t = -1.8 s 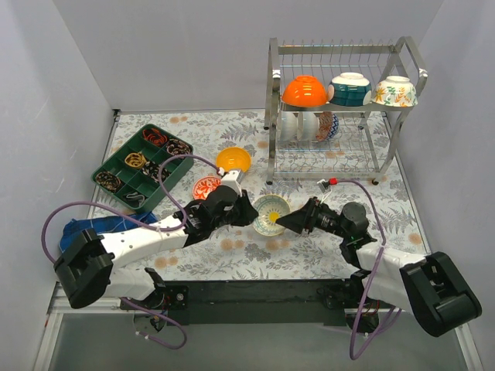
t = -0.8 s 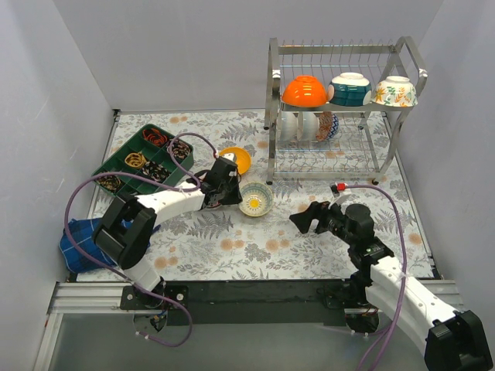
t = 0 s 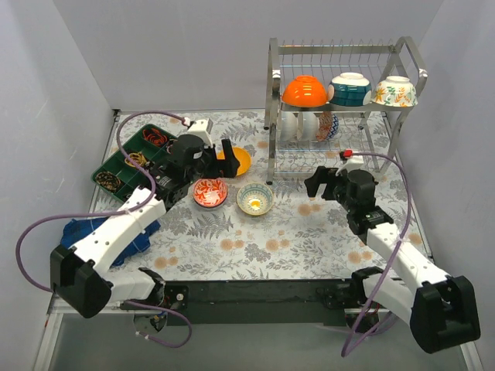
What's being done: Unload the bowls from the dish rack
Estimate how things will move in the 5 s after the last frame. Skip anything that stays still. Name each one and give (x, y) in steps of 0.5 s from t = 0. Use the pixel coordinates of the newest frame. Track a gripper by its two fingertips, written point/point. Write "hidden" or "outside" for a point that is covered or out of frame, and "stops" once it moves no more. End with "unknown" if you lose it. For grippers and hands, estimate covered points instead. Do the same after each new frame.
red and blue patterned bowl: (327, 126) (327, 126) (327, 126) (327, 126) (327, 126) (327, 126) (328, 126) (330, 126) (333, 127) (336, 133) (328, 145)
robot's left gripper: (212, 163)/(239, 163) (195, 173)/(223, 174) (192, 172)/(221, 174) (191, 172)/(220, 174) (192, 172)/(220, 174) stops
robot's right gripper: (306, 180)/(329, 180) (317, 153)/(338, 156) (318, 140)/(338, 142) (328, 127)/(347, 130) (323, 124)/(341, 126) (323, 123)/(338, 124) (324, 125)/(338, 125) (326, 127)/(341, 127) (329, 126)/(345, 127) (332, 133)/(348, 135) (328, 144)/(341, 147)

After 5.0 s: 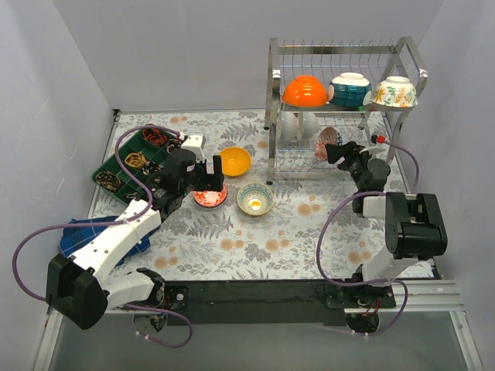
red and blue patterned bowl: (329, 145) (318, 159) (293, 192) (278, 212) (278, 211) (266, 203) (230, 190) (211, 187) stops
robot's left gripper: (195, 173)/(223, 176) (203, 176)/(229, 179) (237, 187)/(260, 189) (254, 200)/(274, 201) (263, 205)/(267, 205) (259, 201)/(260, 202) (213, 187)/(214, 187) (191, 186)/(192, 186) (193, 187)/(200, 185) (182, 179)/(204, 175) (175, 176)/(201, 171)
robot's right gripper: (328, 143)/(342, 146) (321, 159)/(331, 161) (299, 191)/(303, 193) (285, 207)/(288, 212) (283, 207)/(285, 211) (282, 206)/(286, 210) (283, 203)/(291, 197) (287, 206)/(300, 199) (287, 207)/(301, 200) (289, 189)/(306, 184) (297, 161)/(315, 160)

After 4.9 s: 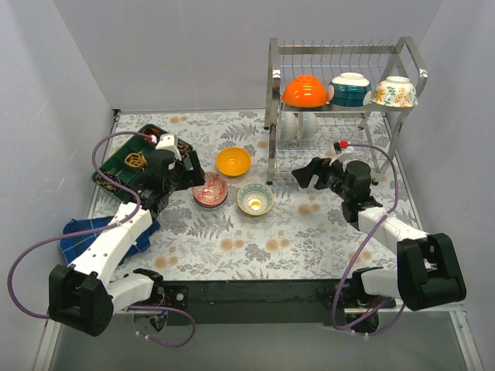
white bowl: (308, 126) (308, 126) (308, 126) (308, 126) (309, 126) (311, 126) (318, 129) (321, 134) (314, 152) (298, 180) (285, 198)
robot's left gripper: (176, 176)/(203, 172) (174, 176)/(201, 171) (174, 176)/(201, 172) (175, 176)/(202, 173) (176, 176)/(203, 173) (177, 176)/(204, 173) (177, 176)/(204, 173) (180, 178)/(206, 175) (191, 179)/(216, 178) (233, 190)/(255, 191) (260, 201)/(278, 200)
robot's right gripper: (294, 170)/(312, 168) (301, 145)/(319, 146) (302, 131)/(320, 129) (300, 128)/(319, 124) (301, 128)/(317, 124) (302, 129)/(320, 125) (309, 130)/(329, 128) (312, 138)/(331, 138) (311, 154)/(327, 155) (299, 183)/(309, 182) (293, 200)/(297, 198)

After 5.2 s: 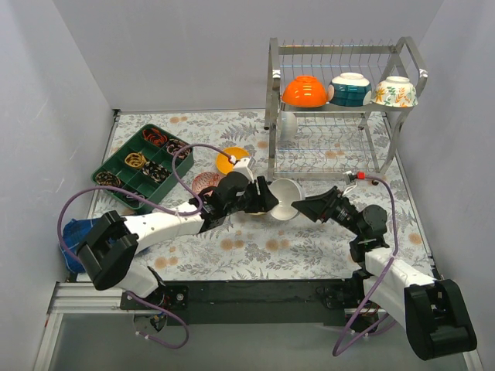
white bowl: (284, 199) (279, 207) (240, 228) (235, 227) stops
robot's left gripper: (265, 201)/(277, 201) (264, 204)/(266, 204) (221, 227)/(223, 227) (215, 229)/(220, 229) (205, 211)/(233, 210) (182, 182)/(209, 178) (171, 180)/(199, 175) stops
robot's right gripper: (293, 201)/(296, 199) (290, 210)/(294, 207) (290, 209)/(300, 205) (290, 211)/(302, 206) (291, 192)/(306, 188) (293, 157)/(311, 156) (283, 136)/(300, 134) (282, 126)/(299, 124) (278, 126)/(295, 123) (276, 126)/(294, 122) (286, 127)/(305, 124)

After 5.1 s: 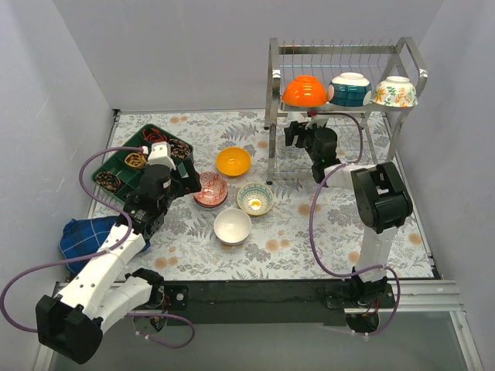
white bowl: (295, 128) (310, 139) (311, 152) (297, 181) (282, 198) (277, 205) (257, 209) (238, 216) (233, 223) stops
robot's left gripper: (169, 178)/(197, 174) (173, 179)/(200, 175) (181, 179)/(208, 177) (202, 185)/(225, 184) (241, 198)/(264, 199) (263, 198)/(267, 198) (250, 208)/(252, 208) (218, 216)/(220, 216) (214, 220)/(216, 220) (208, 211)/(232, 213) (201, 185)/(229, 187)
robot's right gripper: (287, 128)/(306, 125) (301, 139)/(319, 141) (308, 152)/(324, 153) (301, 181)/(311, 181) (293, 198)/(296, 197) (288, 202)/(290, 202) (283, 208)/(285, 208) (282, 212)/(290, 206) (284, 214)/(296, 207) (286, 211)/(300, 203) (299, 187)/(322, 175)

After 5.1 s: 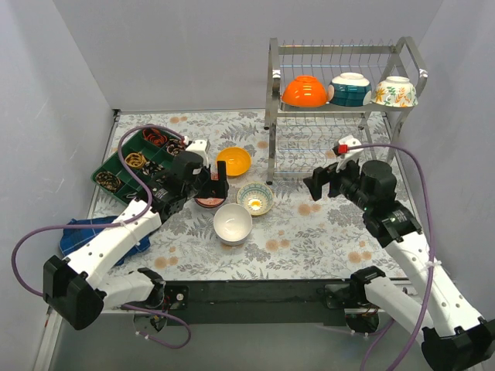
red-orange bowl: (305, 92) (305, 92) (305, 92) (305, 92) (304, 91) (304, 90) (304, 83) (305, 72) (307, 66) (307, 112) (294, 172)
robot's left gripper: (200, 184)/(228, 186) (194, 191)/(221, 194) (191, 189)/(219, 191) (190, 190)/(218, 193) (190, 190)/(218, 193) (191, 190)/(218, 193) (191, 190)/(218, 193) (191, 189)/(218, 192) (191, 189)/(218, 192) (192, 189)/(219, 193) (199, 186)/(225, 191)
robot's right gripper: (304, 178)/(328, 166) (303, 129)/(328, 104) (292, 102)/(308, 69) (288, 111)/(298, 79) (288, 108)/(296, 79) (288, 102)/(296, 77) (288, 96)/(299, 72) (290, 78)/(304, 54) (294, 69)/(311, 45) (295, 124)/(311, 99) (288, 186)/(298, 170)

